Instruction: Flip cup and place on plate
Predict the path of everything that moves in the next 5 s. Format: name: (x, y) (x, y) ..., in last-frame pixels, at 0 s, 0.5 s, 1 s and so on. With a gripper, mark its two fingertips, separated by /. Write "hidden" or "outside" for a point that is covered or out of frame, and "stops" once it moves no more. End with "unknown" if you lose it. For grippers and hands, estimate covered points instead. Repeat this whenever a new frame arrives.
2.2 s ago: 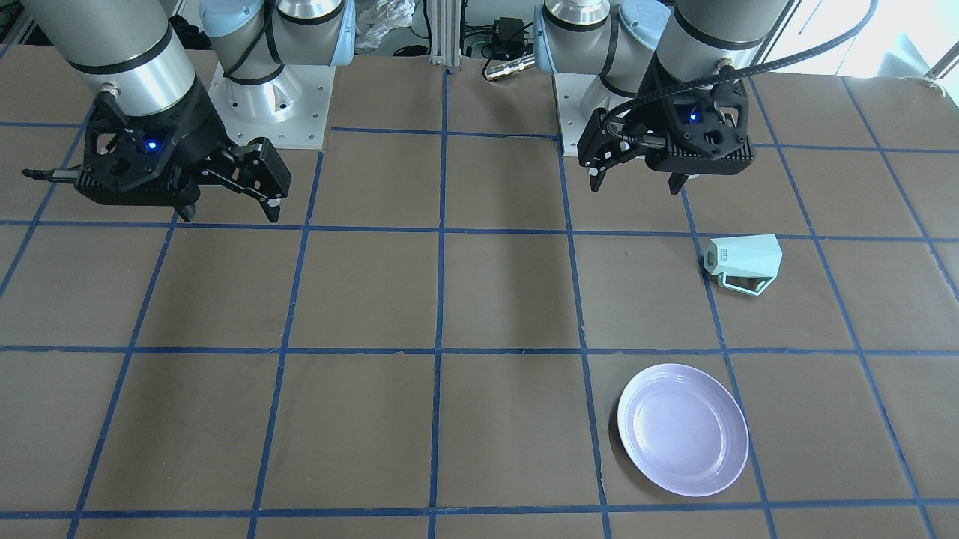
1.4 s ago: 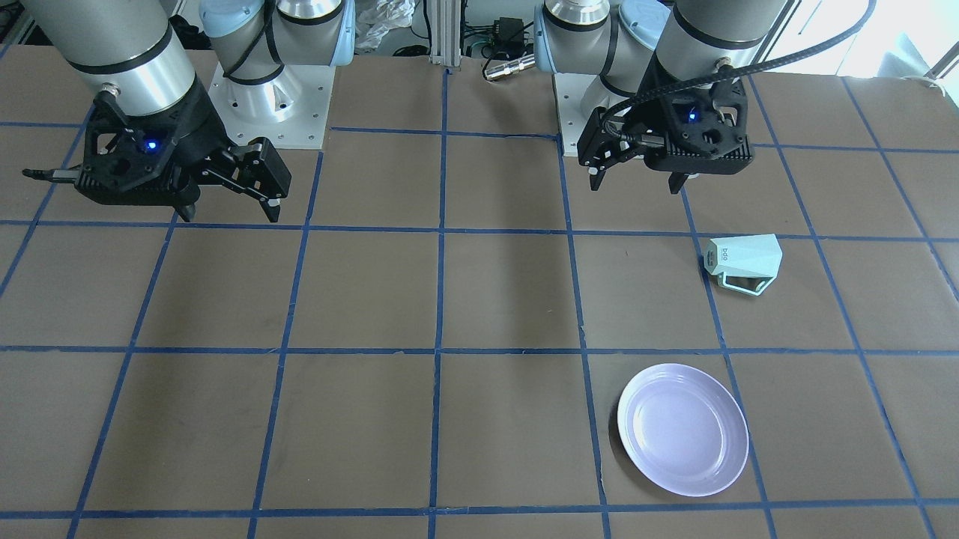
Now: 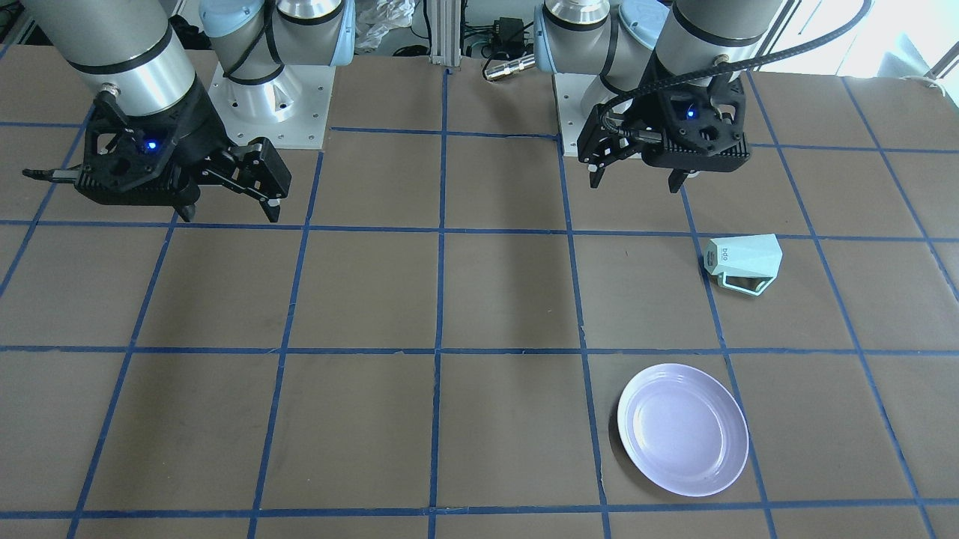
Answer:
robot's left gripper: (666, 189)/(594, 185) (692, 195)/(620, 188) (772, 193)/(706, 191) (830, 208)/(772, 200) (851, 233)/(804, 223) (848, 253)/(814, 241) (825, 262)/(804, 250) (797, 255)/(786, 239) (775, 253)/(773, 233) (761, 256)/(762, 237) (754, 244)/(754, 240)

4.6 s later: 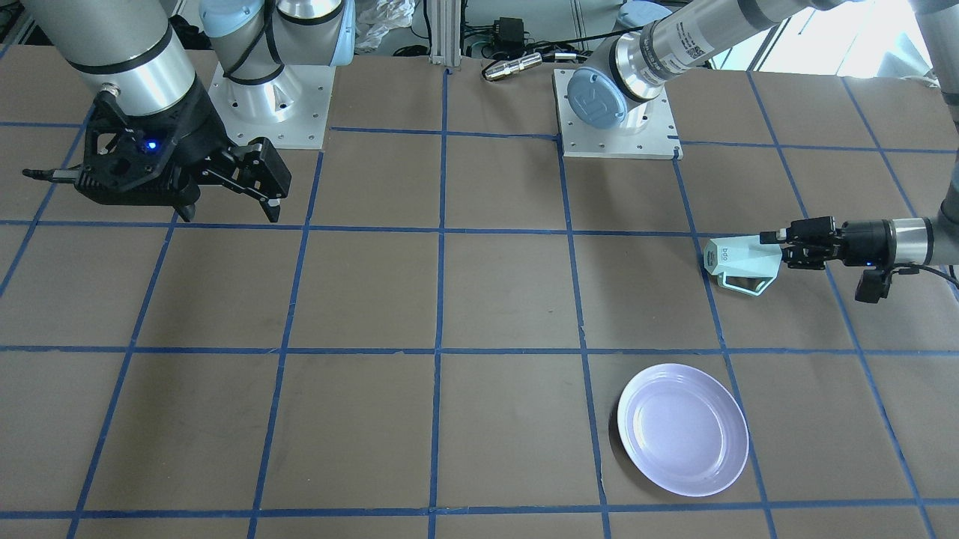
mint green faceted cup: (743, 260) (751, 254) (759, 248) (767, 241) (754, 281) (740, 323) (726, 362) (712, 398) (701, 428) stops
robot's left gripper: (760, 255)/(760, 237) (754, 242)/(754, 239) (767, 231)/(767, 229) (777, 223)/(777, 222) (755, 231)/(754, 230) (725, 285)/(723, 284) (712, 340)/(710, 339) (698, 382)/(696, 381) (687, 403)/(684, 402) (683, 406)/(681, 404) (684, 407)/(672, 401)

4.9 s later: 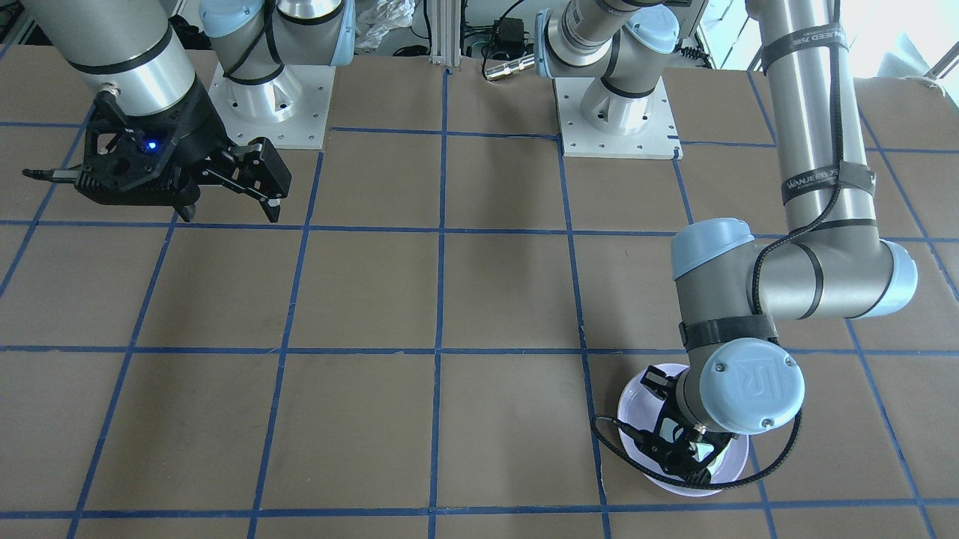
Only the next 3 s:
robot's left gripper: (681, 407)/(676, 403) (702, 397)/(655, 369) (718, 311)/(654, 280) (706, 207)/(636, 189) (672, 166)/(607, 156) (677, 161)/(609, 154) (694, 157)/(625, 156)

